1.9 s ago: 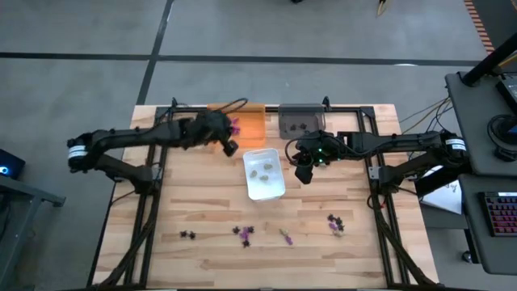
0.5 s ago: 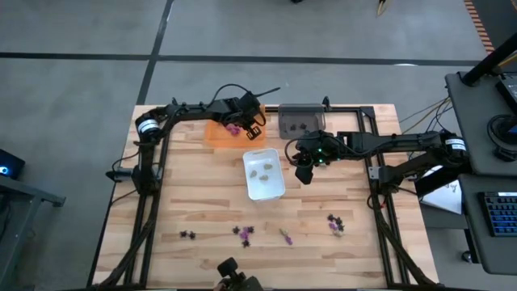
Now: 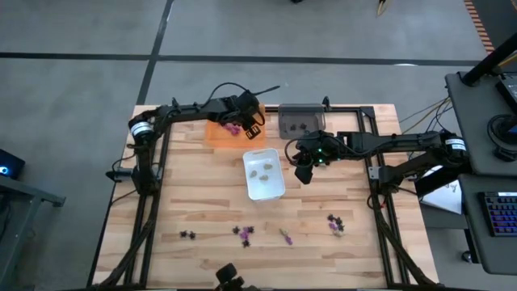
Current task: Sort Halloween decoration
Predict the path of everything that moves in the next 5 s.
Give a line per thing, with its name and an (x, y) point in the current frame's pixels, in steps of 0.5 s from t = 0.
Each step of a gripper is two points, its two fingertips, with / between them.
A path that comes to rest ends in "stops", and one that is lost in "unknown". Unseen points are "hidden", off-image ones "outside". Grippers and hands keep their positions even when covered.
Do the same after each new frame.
robot's left gripper: (248, 118)/(251, 121) (251, 133)/(253, 136) (256, 162)/(257, 166) stops
robot's right gripper: (291, 163)/(293, 159) (291, 176)/(293, 172) (301, 198)/(303, 194) (324, 216)/(327, 212) (332, 219)/(336, 215) (328, 221)/(332, 217) (328, 220)/(331, 217) (328, 219)/(330, 218) (329, 219)/(330, 218) (326, 216)/(327, 215) (325, 216)/(327, 215)

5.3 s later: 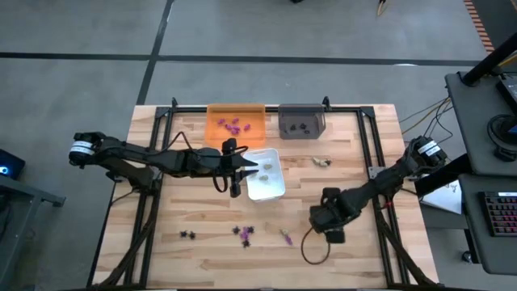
robot's right gripper: (328, 220)/(327, 216) (329, 219)/(328, 211) (328, 221)/(328, 209) (329, 221)/(328, 209) (325, 218)/(324, 211) (313, 214)/(313, 211) (310, 211)/(310, 210) (305, 206)/(305, 205) (292, 151)/(292, 150) (290, 114)/(290, 113) (296, 116)/(297, 112)

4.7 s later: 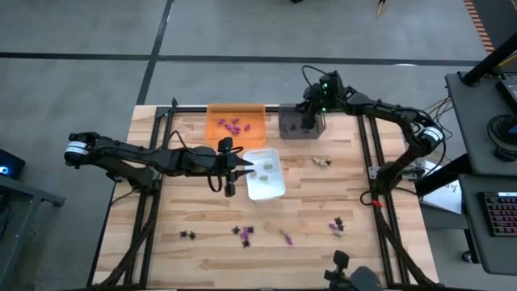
robot's left gripper: (253, 165)/(254, 170) (253, 165)/(253, 170) (253, 165)/(254, 170) (253, 165)/(254, 170) (253, 167)/(254, 171) (254, 180)/(254, 184) (250, 199)/(250, 203) (250, 220)/(250, 225) (252, 225)/(252, 230) stops
robot's right gripper: (294, 109)/(294, 108) (295, 116)/(297, 110) (291, 127)/(289, 122) (286, 173)/(280, 170) (284, 198)/(279, 194) (296, 217)/(294, 212) (300, 231)/(296, 223) (293, 237)/(290, 227) (287, 231)/(286, 221) (288, 231)/(288, 221) (283, 234)/(284, 225)

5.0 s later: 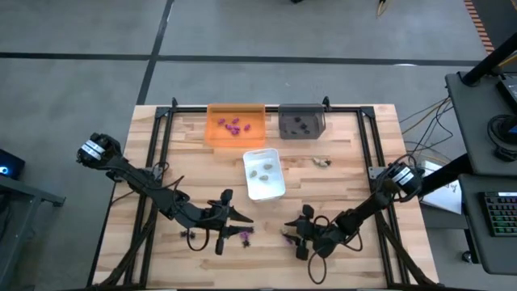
robot's left gripper: (253, 223)/(253, 228) (253, 223)/(253, 228) (253, 223)/(253, 228) (253, 223)/(253, 228) (253, 223)/(253, 228) (253, 223)/(253, 228) (253, 223)/(253, 228) (253, 223)/(253, 228) (252, 219)/(251, 225) (247, 213)/(246, 219) (235, 180)/(237, 185)
robot's right gripper: (283, 234)/(284, 225) (283, 233)/(284, 224) (282, 234)/(283, 225) (282, 233)/(284, 225) (282, 232)/(284, 223) (282, 232)/(284, 223) (282, 230)/(283, 226) (280, 227)/(281, 222) (276, 197)/(277, 193) (271, 174)/(272, 170) (263, 169)/(264, 165)

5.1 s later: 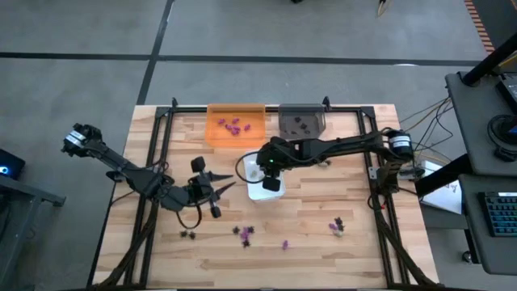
robot's left gripper: (234, 176)/(235, 181) (235, 174)/(236, 178) (236, 176)/(238, 180) (236, 177)/(238, 181) (236, 199)/(237, 204) (226, 221)/(225, 225) (215, 240)/(214, 244) (197, 243)/(196, 247) (191, 239)/(190, 248) (190, 232)/(189, 240) (191, 233)/(190, 240)
robot's right gripper: (262, 168)/(263, 164) (264, 162)/(264, 159) (263, 166)/(263, 162) (260, 166)/(261, 159) (258, 168)/(259, 161) (261, 193)/(261, 186) (267, 219)/(266, 213) (270, 230)/(269, 223) (281, 227)/(280, 220) (284, 224)/(284, 218) (284, 223)/(284, 217)

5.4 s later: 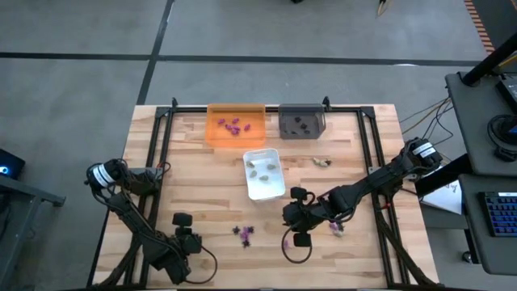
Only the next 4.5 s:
black toy spider: hidden hidden hidden hidden hidden (269, 137) (277, 127) (286, 119) (287, 125) (287, 128)
robot's left gripper: (192, 233)/(192, 239) (195, 233)/(195, 233) (198, 233)/(198, 233) (211, 224)/(211, 224) (232, 202)/(232, 202) (259, 156)/(259, 156) (275, 125)/(275, 125) (285, 118)/(285, 118) stops
robot's right gripper: (284, 223)/(284, 217) (283, 222)/(283, 216) (283, 222)/(283, 216) (284, 225)/(284, 219) (296, 224)/(295, 218) (308, 205)/(307, 198) (308, 194)/(308, 187) (308, 193)/(308, 186) (308, 193)/(308, 187) (308, 184)/(309, 178)

